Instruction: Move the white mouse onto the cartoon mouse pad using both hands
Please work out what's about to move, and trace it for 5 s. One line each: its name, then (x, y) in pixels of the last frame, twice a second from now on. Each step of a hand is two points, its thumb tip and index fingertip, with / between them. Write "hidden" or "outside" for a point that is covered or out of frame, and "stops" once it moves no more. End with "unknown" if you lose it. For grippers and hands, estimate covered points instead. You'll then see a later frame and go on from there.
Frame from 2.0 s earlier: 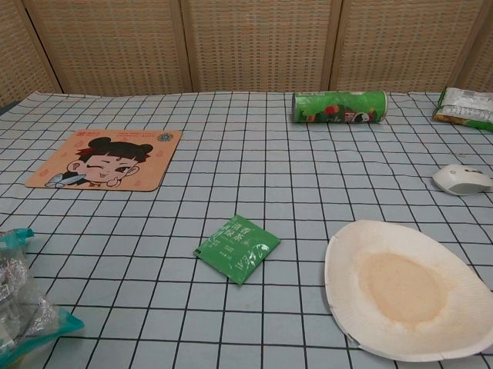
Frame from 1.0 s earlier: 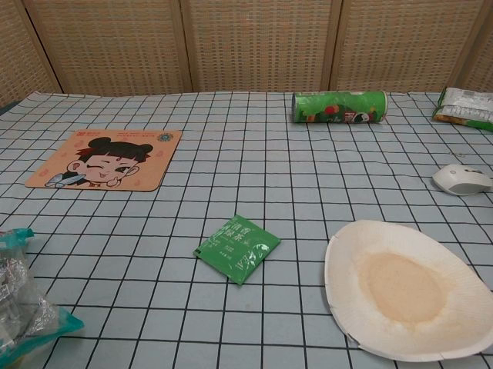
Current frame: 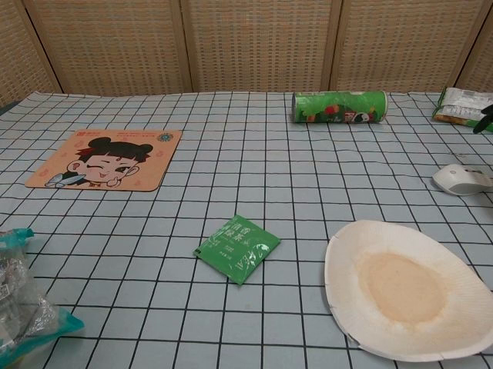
white computer mouse: (462, 180) (462, 180) (462, 180) (461, 181) (448, 160) (389, 126) (315, 132) (268, 141) (255, 156) (244, 168) (256, 175)
right robot hand: (491, 177)/(475, 132) (490, 189)/(465, 148) (478, 192)/(451, 155) (471, 191)/(451, 165) (457, 173)/(438, 145) (400, 138)/(381, 112) (327, 143)/(303, 118) (281, 150)/(255, 127) (270, 163)/(243, 145) (260, 174)/(230, 158) (277, 176)/(240, 153)

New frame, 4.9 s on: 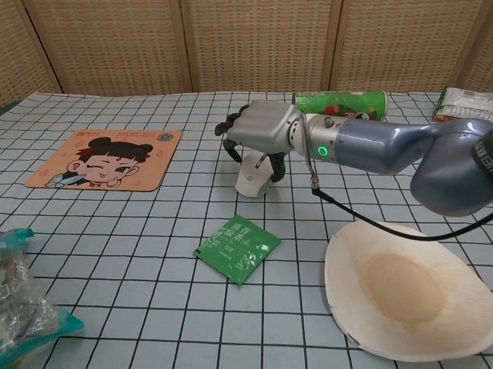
left robot hand: outside outside outside outside (0, 115)/(13, 48) (92, 119)/(152, 61) (169, 145)/(237, 104) (201, 162)/(274, 130) (215, 172)/(287, 145) (224, 179)/(294, 151) (236, 185)/(309, 158)
right robot hand: (273, 180)/(240, 161) (290, 159)/(240, 119) (417, 129)/(396, 72) (491, 111)/(490, 43) outside outside outside outside outside outside outside

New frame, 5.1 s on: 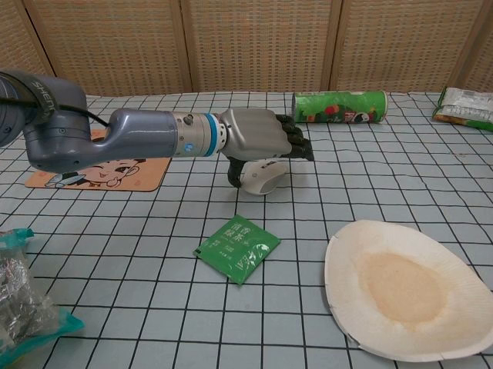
white computer mouse: (263, 178) (271, 176) (274, 175) (274, 175) (265, 177) (236, 161) (162, 155) (120, 151) (110, 152) (114, 160) (112, 163)
left robot hand: (239, 186)/(312, 160) (247, 184)/(318, 153) (241, 179)/(310, 147) (243, 186)/(301, 160) (244, 186)/(285, 167) (216, 168)/(257, 150) (143, 161)/(182, 144) (101, 158)/(141, 140) (90, 159)/(130, 142) (93, 159)/(142, 140) (95, 146)/(151, 120)

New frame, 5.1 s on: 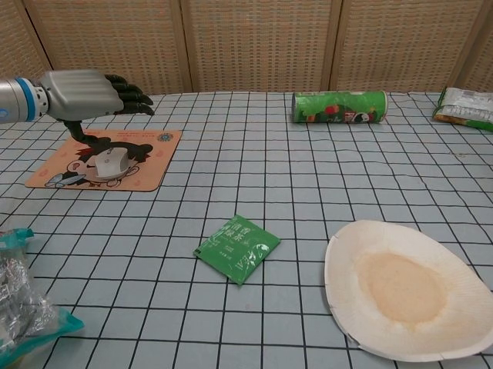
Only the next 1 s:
left robot hand: (96, 142)/(153, 115) (92, 141)/(132, 75) (13, 179)/(25, 82)

